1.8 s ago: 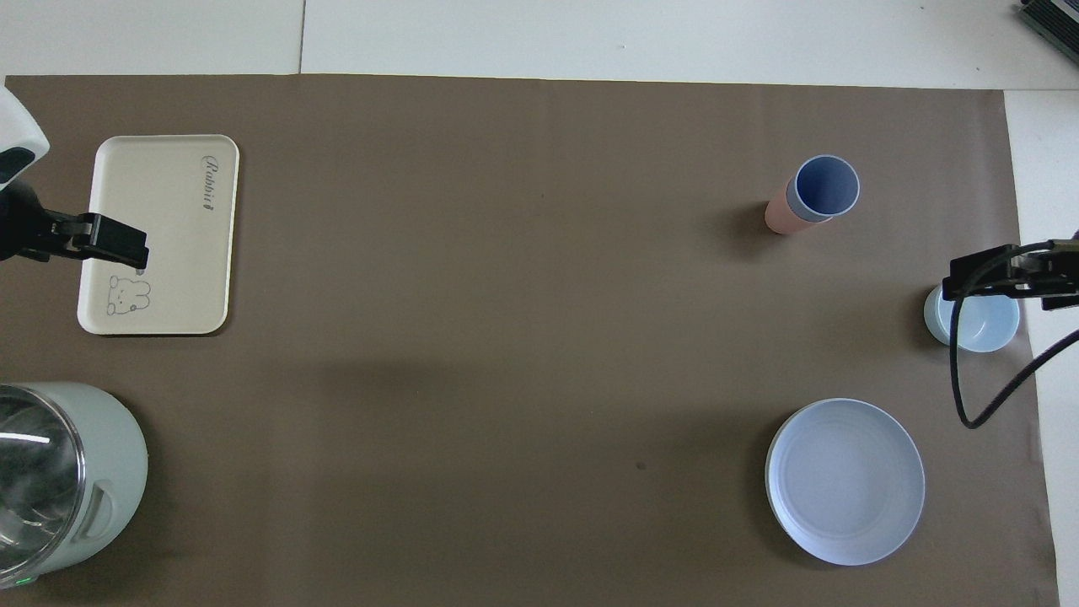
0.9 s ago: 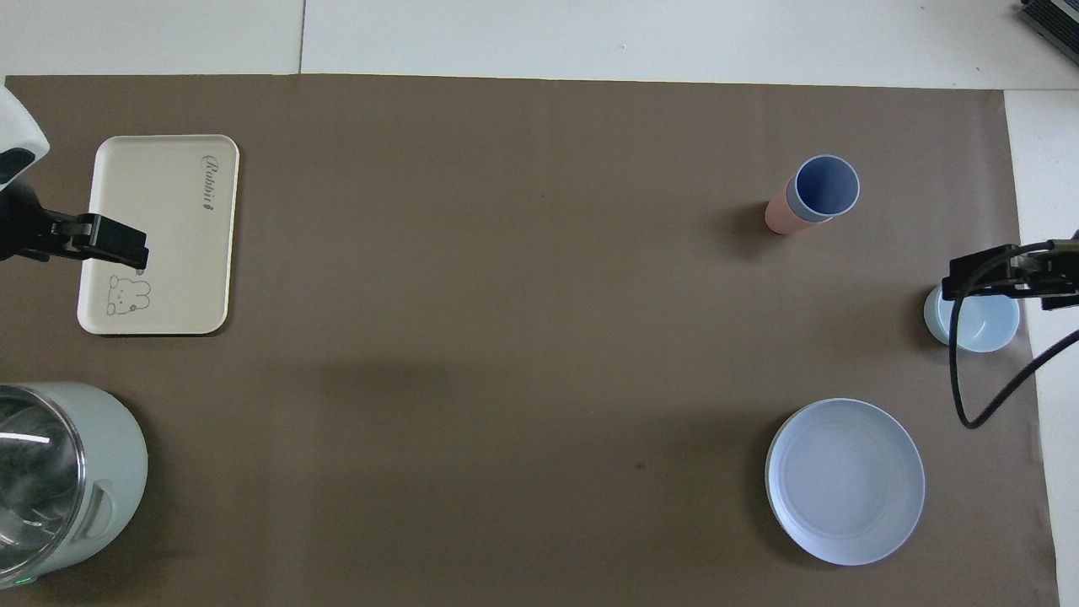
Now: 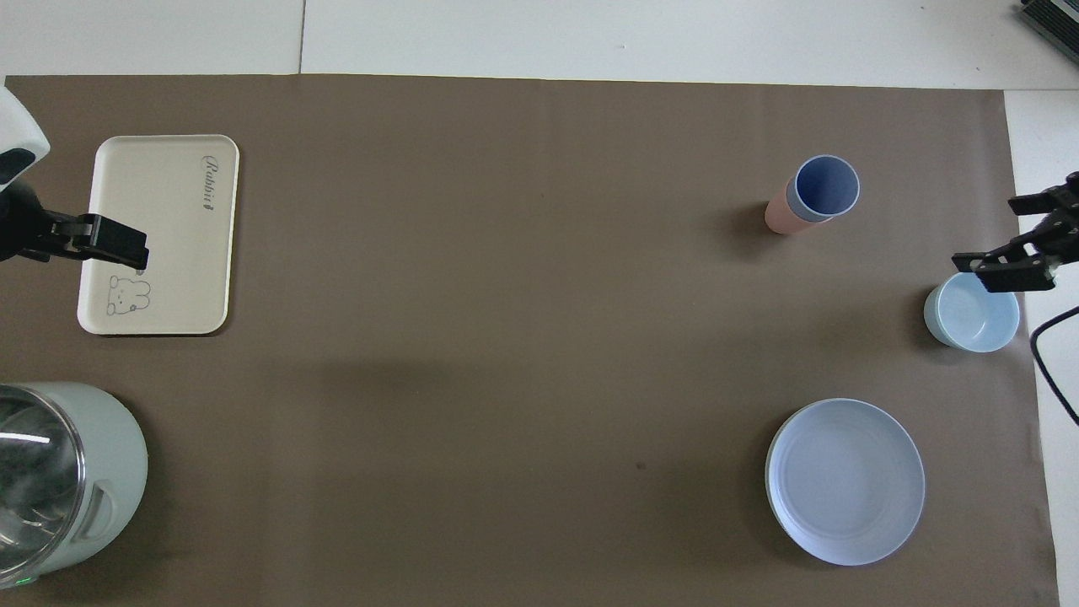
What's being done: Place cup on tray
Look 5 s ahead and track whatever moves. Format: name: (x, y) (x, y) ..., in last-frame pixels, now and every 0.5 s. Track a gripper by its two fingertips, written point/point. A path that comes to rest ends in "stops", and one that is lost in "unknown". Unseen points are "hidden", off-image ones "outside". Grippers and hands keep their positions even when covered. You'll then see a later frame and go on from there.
blue cup: (816, 192) (816, 192) (816, 192) (816, 192) (814, 190) (813, 187) (811, 187) (809, 186) (811, 178) (780, 174) (714, 182)
pink cup: (801, 204) (801, 204) (801, 204) (801, 204) (799, 202) (797, 200) (796, 200) (796, 199) (796, 193) (769, 196) (712, 211)
robot's left gripper: (136, 258)/(43, 252) (136, 258)/(43, 252) (136, 258)/(43, 252) (136, 258)/(44, 252) (138, 263)/(46, 257) (140, 267)/(48, 260) (138, 267)/(46, 261) (140, 263)/(47, 256) (139, 255)/(47, 247) (140, 242)/(46, 234) (189, 202)/(115, 201)
robot's right gripper: (999, 204)/(950, 257) (903, 191)/(875, 242) (870, 190)/(846, 239) (844, 184)/(821, 232) (834, 176)/(810, 224) (819, 172)/(795, 219) (813, 172)/(788, 219) (801, 171)/(776, 218) (798, 172)/(776, 212) (795, 151)/(769, 189) (717, 161)/(681, 197)

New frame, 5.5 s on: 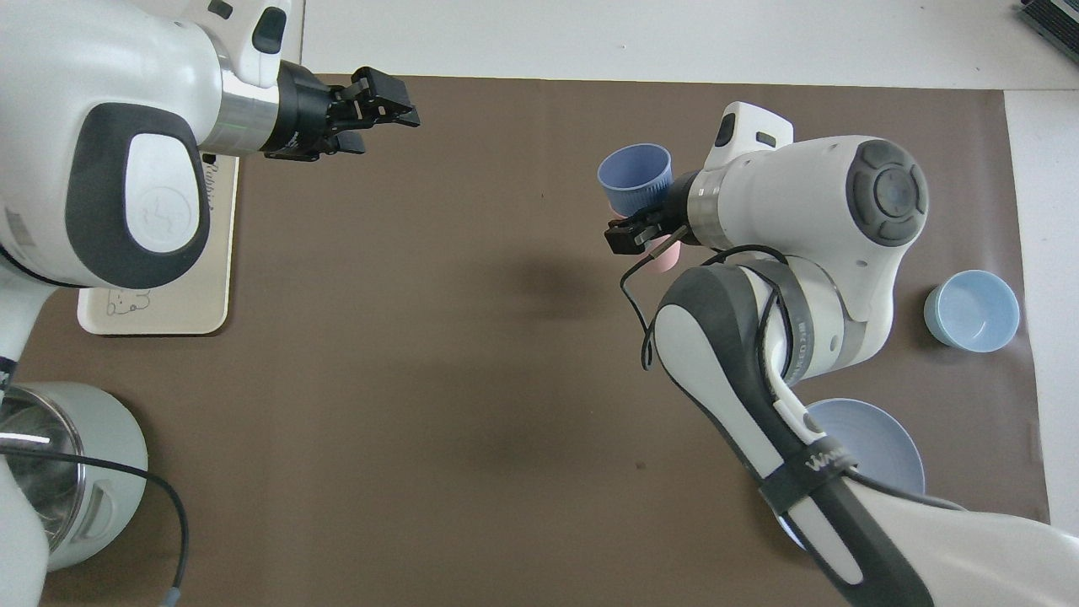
blue cup: (641, 191) (609, 209) (597, 223) (597, 226) (597, 226) (598, 225) (598, 223) (564, 192) (446, 123) (290, 76) (196, 77)
pink cup: (651, 228) (626, 244) (617, 254) (617, 256) (617, 256) (617, 256) (617, 256) (617, 255) (625, 245) (672, 210) (737, 174)
robot's left gripper: (404, 116)/(351, 143) (505, 99)/(464, 130) (541, 138)/(504, 161) (560, 176)/(523, 195) (575, 203)/(544, 216) (580, 221)/(554, 231) (568, 222)/(562, 224) (552, 199)/(547, 201) (411, 112)/(407, 116) (247, 71)/(242, 74) (108, 67)/(102, 68)
robot's right gripper: (666, 194)/(619, 225) (639, 218)/(590, 251) (633, 230)/(584, 263) (634, 229)/(585, 263) (635, 229)/(585, 263) (636, 229)/(586, 262) (636, 230)/(587, 264) (635, 229)/(585, 263) (638, 227)/(589, 261) (692, 183)/(644, 221) (767, 138)/(724, 176)

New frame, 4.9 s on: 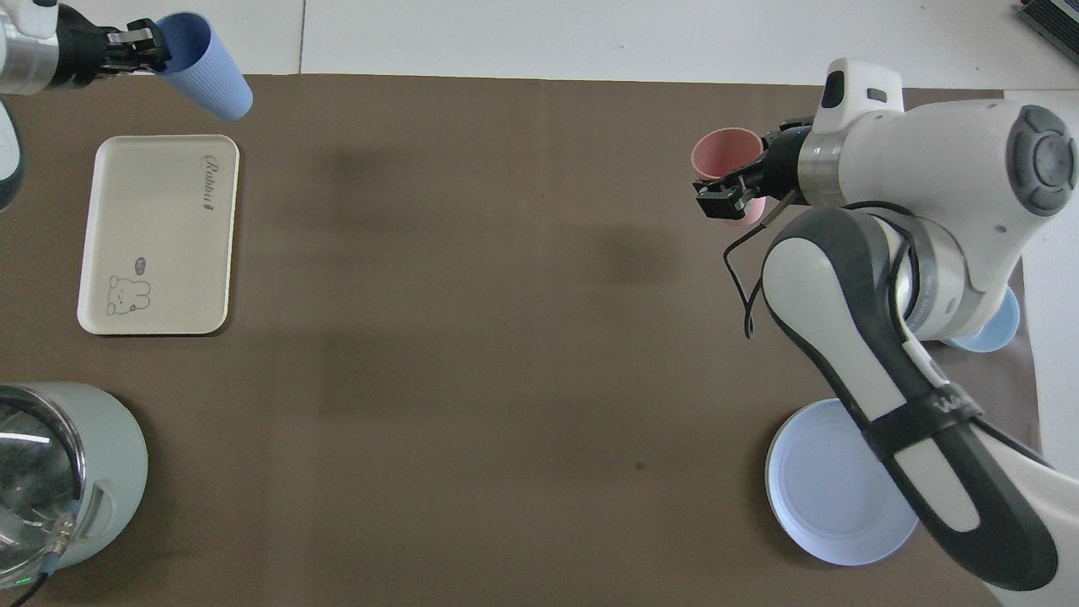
blue cup: (202, 66) (179, 110) (156, 154) (136, 190) stops
pink cup: (730, 174) (758, 174) (786, 174) (808, 178) (799, 198) stops
robot's left gripper: (157, 57)/(151, 60) (45, 128)/(39, 129) (90, 171)/(85, 172) (105, 178)/(83, 182) (118, 140)/(61, 146) (187, 146)/(121, 145) (194, 176)/(119, 171) (182, 254)/(91, 248) (163, 281)/(67, 275) (147, 277)/(48, 273) (143, 254)/(45, 250)
robot's right gripper: (743, 148)/(699, 186) (816, 124)/(777, 158) (809, 126)/(776, 156) (812, 154)/(785, 190) (800, 175)/(774, 212) (804, 176)/(774, 219) (806, 173)/(776, 216) (826, 161)/(794, 203) (853, 150)/(810, 188) (899, 159)/(835, 186) (976, 241)/(894, 241)

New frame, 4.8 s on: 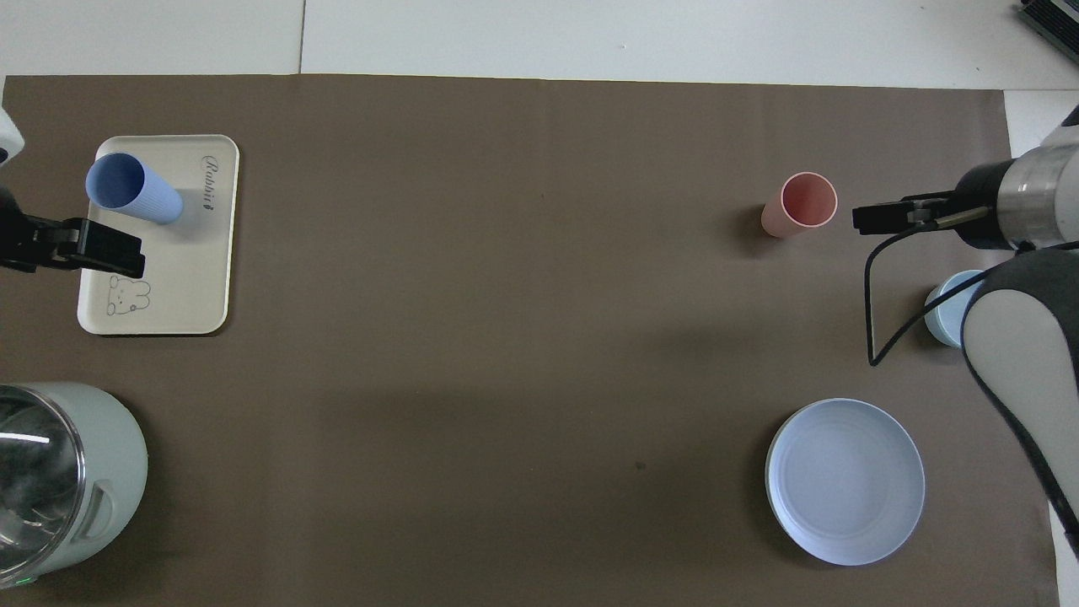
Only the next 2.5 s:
robot's left gripper: (132, 265)/(30, 261) (161, 267)/(67, 262) (161, 267)/(67, 263) (154, 239)/(56, 233) stops
robot's right gripper: (935, 205)/(859, 216) (1068, 294)/(976, 286) (1077, 303)/(981, 299) (1063, 302)/(966, 300) stops

